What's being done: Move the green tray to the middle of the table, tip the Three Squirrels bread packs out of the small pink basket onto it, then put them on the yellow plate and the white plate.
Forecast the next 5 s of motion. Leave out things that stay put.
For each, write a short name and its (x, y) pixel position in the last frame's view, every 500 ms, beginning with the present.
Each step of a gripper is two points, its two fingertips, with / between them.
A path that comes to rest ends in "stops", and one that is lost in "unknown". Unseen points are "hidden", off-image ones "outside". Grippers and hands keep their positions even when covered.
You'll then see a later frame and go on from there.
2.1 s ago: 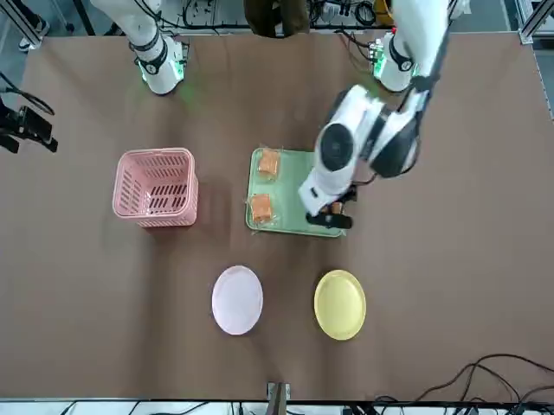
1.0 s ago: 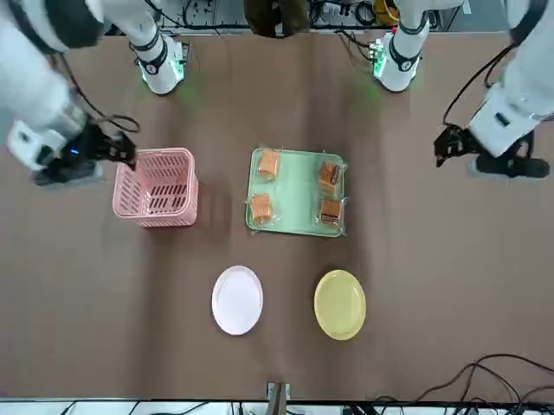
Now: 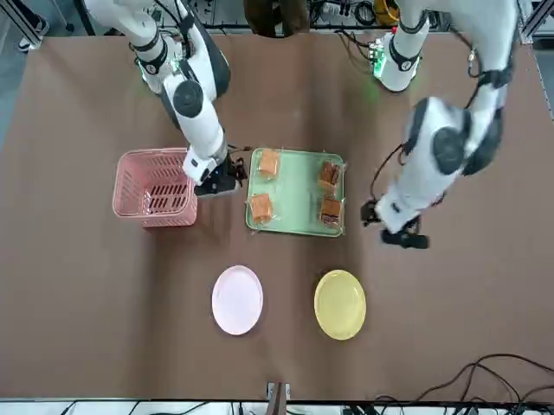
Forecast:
light orange wrapped bread pack: (261, 208) (261, 208) (261, 208) (261, 210) (261, 212) (261, 212) (259, 221) (242, 261) (232, 288) (237, 302) (236, 301)
brown bread pack with dark label: (330, 212) (330, 212) (330, 212) (330, 214) (330, 215) (331, 219) (331, 221) (333, 229) (342, 254) (352, 290) (345, 304)
left gripper: (242, 186)/(225, 189) (256, 197)/(241, 199) (268, 203)/(253, 207) (272, 208)/(255, 213) (271, 211)/(257, 215) (268, 211)/(260, 214) (266, 217)/(257, 220) (247, 255)/(238, 258) (237, 283)/(228, 286) (241, 297)/(232, 301) (243, 296)/(230, 301)
right gripper: (389, 230)/(415, 233) (339, 218)/(363, 223) (323, 214)/(345, 220) (320, 214)/(341, 220) (323, 216)/(338, 221) (326, 220)/(334, 223) (327, 222)/(335, 225) (332, 228)/(339, 231) (342, 252)/(350, 255) (351, 288)/(359, 291) (342, 300)/(354, 303)

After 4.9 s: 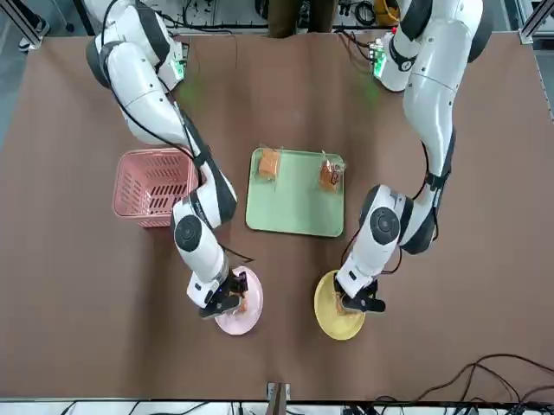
light orange wrapped bread pack: (268, 163) (268, 163) (268, 163) (268, 163) (268, 163) (268, 164) (267, 166) (261, 182) (243, 222) (222, 264) (219, 288)
brown bread pack with dark label: (329, 176) (329, 176) (329, 176) (329, 177) (328, 178) (328, 178) (327, 179) (330, 186) (338, 200) (349, 226) (348, 263)
left gripper: (241, 297)/(231, 301) (247, 294)/(227, 302) (247, 235)/(222, 241) (266, 187)/(244, 190) (278, 169)/(257, 173) (279, 167)/(262, 170) (276, 168)/(264, 170) (266, 182)/(257, 185) (249, 219)/(240, 221) (228, 258)/(220, 261) (224, 283)/(216, 285)
right gripper: (345, 300)/(353, 303) (334, 298)/(357, 303) (339, 280)/(364, 284) (322, 209)/(347, 214) (317, 174)/(340, 179) (318, 175)/(339, 180) (320, 178)/(334, 182) (325, 185)/(334, 188) (334, 199)/(343, 201) (345, 224)/(354, 227) (347, 261)/(355, 264)

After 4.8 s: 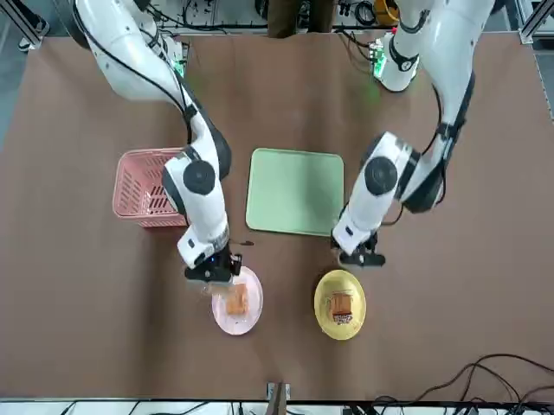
light orange wrapped bread pack: (216, 284) (222, 293) (228, 302) (232, 309) (233, 310) (234, 310) (234, 308) (234, 304) stops
brown bread pack with dark label: (349, 257) (347, 273) (345, 289) (344, 302) (345, 304) (345, 304) (348, 308) (352, 316) (353, 320) (351, 319) (349, 318)
left gripper: (222, 279)/(214, 282) (227, 288)/(219, 291) (232, 297)/(224, 300) (237, 304)/(228, 307) (238, 304)/(228, 308) (241, 303)/(228, 308) (245, 300)/(225, 307) (233, 290)/(206, 297) (197, 265)/(165, 271) (141, 219)/(106, 223) (85, 174)/(47, 176)
right gripper: (347, 255)/(356, 258) (346, 271)/(354, 274) (344, 287)/(353, 290) (343, 300)/(351, 303) (342, 302)/(350, 304) (344, 302)/(353, 305) (348, 307)/(357, 309) (349, 314)/(358, 316) (348, 318)/(356, 320) (345, 317)/(354, 319) (342, 316)/(351, 319)

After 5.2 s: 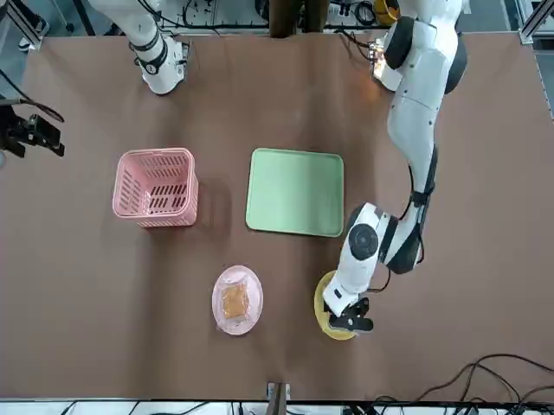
brown bread pack with dark label: (348, 317) (351, 307) (351, 305) (351, 305) hidden hidden hidden (350, 291) stops
right gripper: (341, 316)/(350, 318) (340, 310)/(356, 313) (338, 307)/(358, 311) (338, 307)/(358, 311) (338, 309)/(360, 313) (340, 307)/(363, 311) (341, 306)/(364, 311) (341, 305)/(364, 309) (348, 301)/(372, 305) (356, 297)/(383, 300) (442, 262)/(481, 265)

